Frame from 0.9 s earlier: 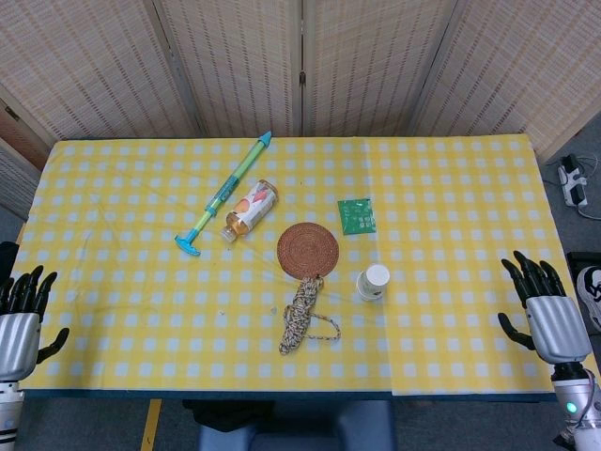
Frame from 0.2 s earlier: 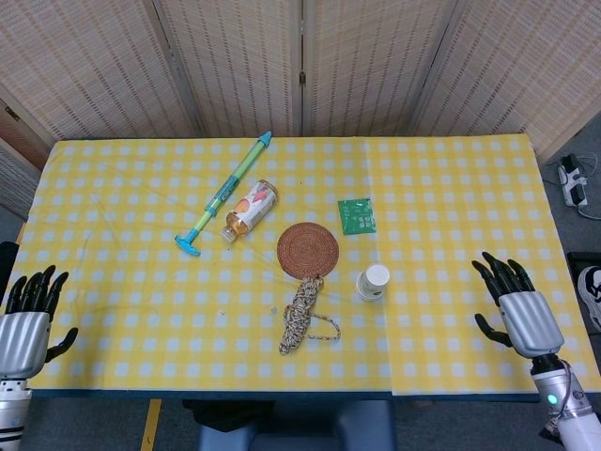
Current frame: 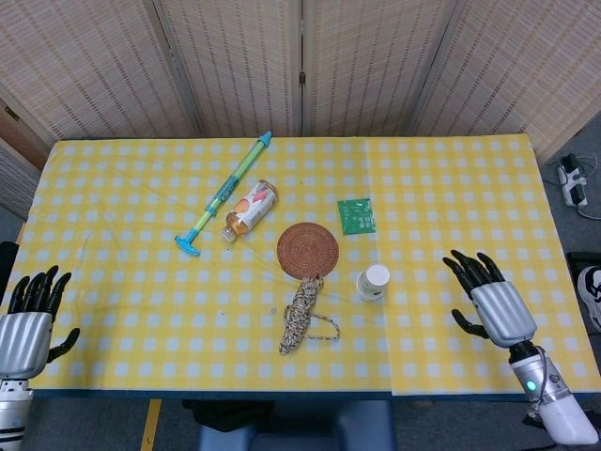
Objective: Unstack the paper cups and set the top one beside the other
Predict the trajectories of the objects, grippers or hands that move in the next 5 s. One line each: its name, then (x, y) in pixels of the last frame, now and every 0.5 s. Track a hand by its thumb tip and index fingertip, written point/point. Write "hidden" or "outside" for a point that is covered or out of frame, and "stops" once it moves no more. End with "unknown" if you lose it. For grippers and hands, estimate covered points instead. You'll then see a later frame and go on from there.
white paper cup: (373, 282) (373, 282) (373, 282) (373, 282) (374, 280) (374, 276) (388, 266) (415, 265) (413, 276) (408, 278) (406, 281)
right robot hand: (454, 311)/(444, 258) (405, 299)/(384, 252) (384, 296)/(362, 257) (383, 293)/(365, 262) (382, 290)/(366, 263) (382, 285)/(369, 260) (397, 277)/(385, 250) (425, 274)/(414, 247) (422, 284)/(411, 258) (416, 286)/(405, 260) (414, 288)/(402, 259)

